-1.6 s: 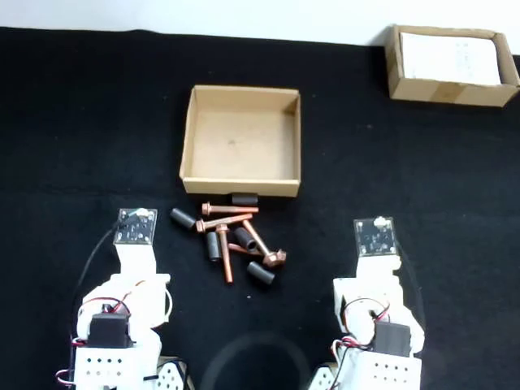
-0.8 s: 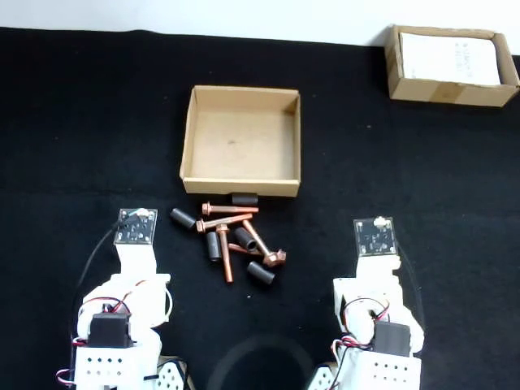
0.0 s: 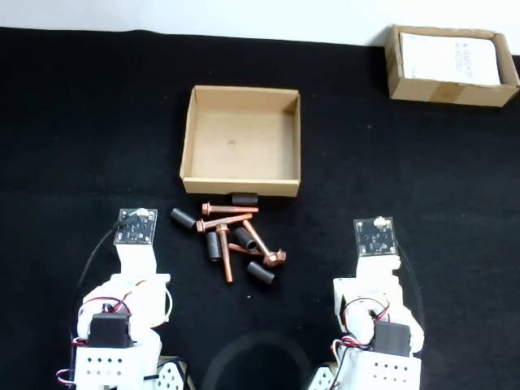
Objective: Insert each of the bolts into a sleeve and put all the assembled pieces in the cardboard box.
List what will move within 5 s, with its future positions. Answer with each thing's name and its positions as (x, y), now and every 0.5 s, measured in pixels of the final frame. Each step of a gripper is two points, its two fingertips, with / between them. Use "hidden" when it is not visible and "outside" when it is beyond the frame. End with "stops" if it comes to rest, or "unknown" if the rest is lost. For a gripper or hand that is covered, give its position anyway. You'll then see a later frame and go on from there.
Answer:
left gripper: (153, 272)/(146, 272) (153, 272)/(146, 272) (153, 272)/(146, 272) (153, 272)/(146, 272) (161, 273)/(154, 273) (169, 271)/(162, 269) (153, 260)/(146, 259) (130, 252)/(123, 251) (117, 226)/(107, 227) (118, 223)/(104, 225) (128, 225)/(108, 229)
right gripper: (356, 276)/(363, 276) (356, 276)/(363, 276) (356, 276)/(363, 276) (356, 276)/(363, 276) (356, 276)/(363, 276) (356, 276)/(363, 276) (356, 276)/(363, 276) (356, 276)/(363, 276) (352, 271)/(363, 271) (341, 253)/(359, 253) (314, 242)/(336, 236)

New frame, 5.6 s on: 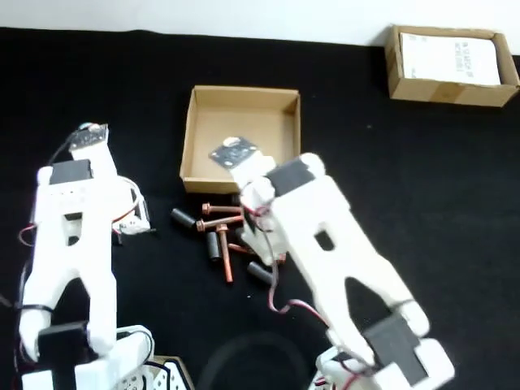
left gripper: (153, 230)/(119, 239) (160, 236)/(126, 246) (161, 237)/(126, 247) (161, 237)/(126, 247) (161, 237)/(126, 247) (161, 237)/(126, 247) (161, 237)/(126, 247) (162, 239)/(128, 249) stops
right gripper: (253, 251)/(276, 236) (234, 248)/(255, 232) (232, 247)/(253, 231) (232, 249)/(253, 233) (233, 253)/(254, 238) (237, 252)/(258, 237) (237, 242)/(258, 230) (239, 241)/(253, 232) (238, 240)/(253, 230) (236, 237)/(251, 227) (240, 221)/(254, 212)

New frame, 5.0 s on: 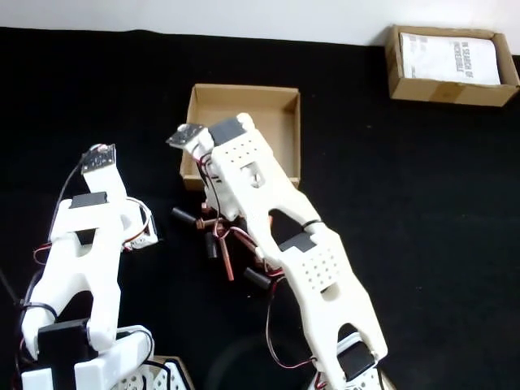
copper bolt: (264, 242) (264, 242) (265, 243) (266, 243) (266, 243) (266, 243) (266, 243) (265, 242) (264, 237) (262, 233) (284, 248)
black sleeve: (257, 278) (257, 278) (257, 278) (257, 278) (257, 278) (257, 278) (257, 278) (256, 279) (252, 284) (248, 289) (247, 290)
copper bolt: (254, 253) (254, 253) (254, 253) (254, 253) (254, 253) (254, 253) (254, 253) (254, 251) (250, 243) (247, 236) hidden
left gripper: (162, 240)/(129, 250) (162, 240)/(129, 250) (162, 240)/(129, 250) (173, 239)/(139, 246) (190, 241)/(156, 239) (213, 243)/(181, 233) (255, 246)/(230, 232) (271, 245)/(248, 232) (269, 243)/(251, 232) (267, 242)/(254, 233) (288, 250)/(275, 239)
right gripper: (240, 221)/(254, 212) (243, 226)/(258, 218) (246, 232)/(261, 224) (274, 215)/(289, 208) (339, 240)/(354, 237) (393, 264)/(409, 264) (404, 277)/(420, 279) (404, 277)/(420, 279) (402, 279)/(418, 281) stops

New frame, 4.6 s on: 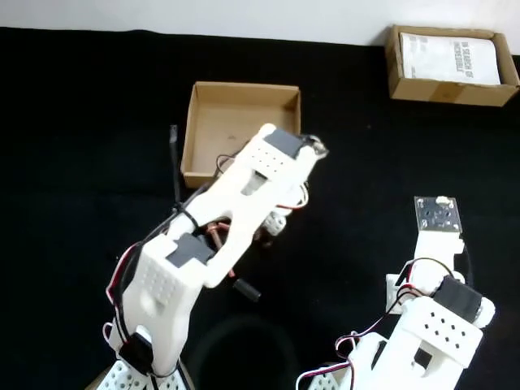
copper bolt: (262, 232) (290, 252) (314, 271) (320, 277) (320, 277) (320, 277) hidden hidden hidden hidden hidden
left gripper: (266, 241)/(254, 233) (294, 252)/(281, 240) (315, 259)/(301, 243) (315, 261)/(301, 240) (318, 292)/(314, 263) (317, 290)/(314, 264) (320, 287)/(318, 267) (322, 283)/(321, 270) (327, 274)/(326, 266) (330, 240)/(328, 232) (300, 202)/(295, 196)
right gripper: (401, 281)/(417, 283) (401, 281)/(417, 283) (401, 281)/(417, 283) (407, 282)/(423, 285) (440, 290)/(455, 297) (469, 300)/(484, 309) (469, 299)/(484, 308) (469, 298)/(484, 307) (464, 295)/(479, 303) (431, 275)/(447, 282) (385, 234)/(403, 240)

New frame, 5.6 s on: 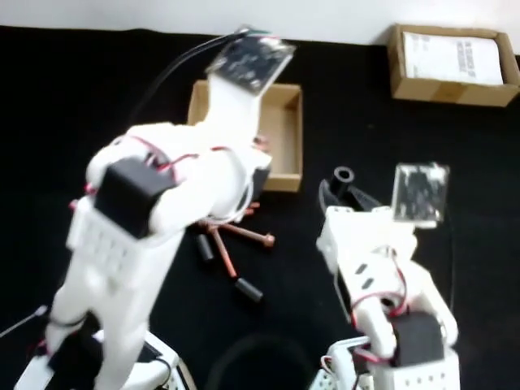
black sleeve: (341, 182) (332, 195) (323, 208) (315, 216) (312, 217) hidden hidden (320, 214) hidden hidden hidden
copper bolt: (260, 156) (270, 149) (281, 142) (302, 149) (313, 161) (318, 169) (318, 190) (318, 209) (306, 189) (285, 147) (263, 106)
left gripper: (264, 156)/(255, 153) (276, 148)/(266, 144) (287, 140)/(276, 135) (309, 146)/(297, 141) (321, 158)/(309, 152) (326, 166)/(315, 160) (326, 188)/(315, 181) (318, 212)/(291, 197) (274, 216)/(243, 200) (206, 211)/(187, 203) (138, 206)/(132, 205)
right gripper: (329, 185)/(349, 189) (320, 198)/(340, 202) (311, 212)/(331, 215) (304, 220)/(323, 222) (301, 222)/(320, 223) (302, 222)/(321, 223) (302, 223)/(320, 224) (306, 220)/(325, 223) (298, 193)/(316, 195) (278, 153)/(295, 151) (258, 114)/(274, 106)

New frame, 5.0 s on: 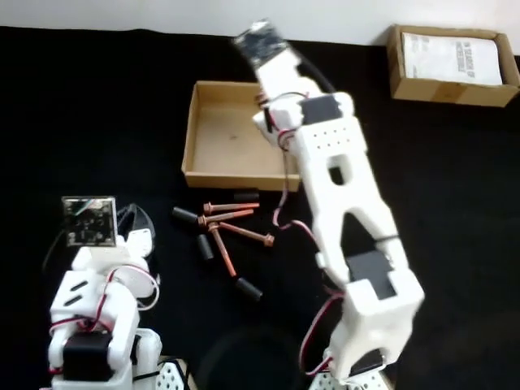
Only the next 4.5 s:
copper bolt: (263, 106) hidden hidden hidden hidden (252, 174) stops
left gripper: (138, 206)/(132, 205) (143, 214)/(136, 213) (148, 222)/(141, 220) (153, 230)/(146, 228) (118, 252)/(111, 253) (97, 265)/(90, 268) stops
right gripper: (258, 114)/(274, 106) (244, 140)/(262, 130) (230, 167)/(250, 154) (216, 193)/(238, 177) (232, 251)/(253, 233) (243, 289)/(262, 271) (246, 298)/(263, 280) (244, 298)/(260, 281) (243, 297)/(256, 283) (242, 304)/(253, 291)

